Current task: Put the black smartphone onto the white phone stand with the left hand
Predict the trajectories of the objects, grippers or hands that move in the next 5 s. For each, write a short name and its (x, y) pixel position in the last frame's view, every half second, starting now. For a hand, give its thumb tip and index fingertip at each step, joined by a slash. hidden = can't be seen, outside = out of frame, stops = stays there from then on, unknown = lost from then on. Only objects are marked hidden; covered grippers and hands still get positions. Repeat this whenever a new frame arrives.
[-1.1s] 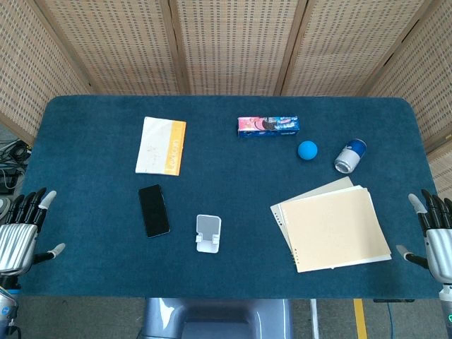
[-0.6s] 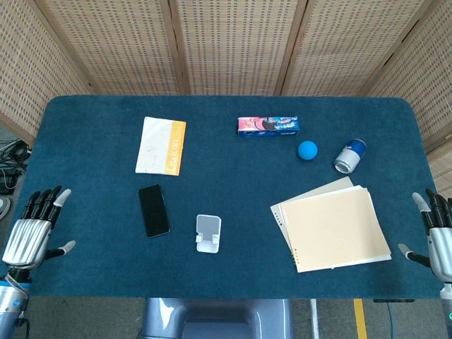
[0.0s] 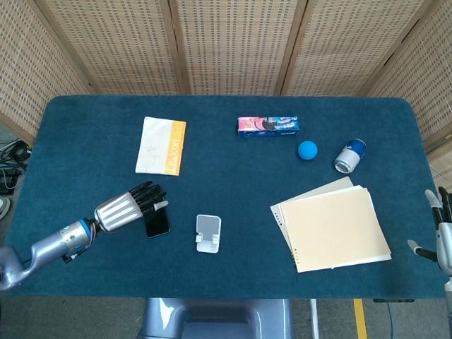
black smartphone: (154, 211) (154, 211) (154, 211) (152, 211) (148, 207) (167, 196) (191, 191) (207, 201) (207, 206) (210, 212) (207, 218)
left robot hand: (147, 218)/(167, 203) (148, 220)/(179, 212) (146, 220)/(177, 216) (143, 219)/(169, 219) (138, 216)/(165, 215) (156, 210)/(183, 214) (173, 204)/(205, 211) (189, 213)/(218, 218) (189, 217)/(218, 223) (194, 220)/(222, 229) (190, 224)/(217, 231)

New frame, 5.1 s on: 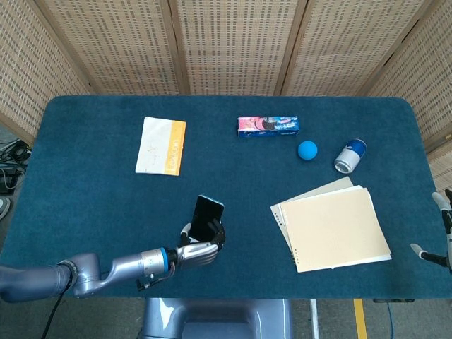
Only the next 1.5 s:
left robot hand: (189, 225)/(216, 232) (184, 222)/(227, 246) (189, 226)/(215, 213) (122, 221)/(129, 175)

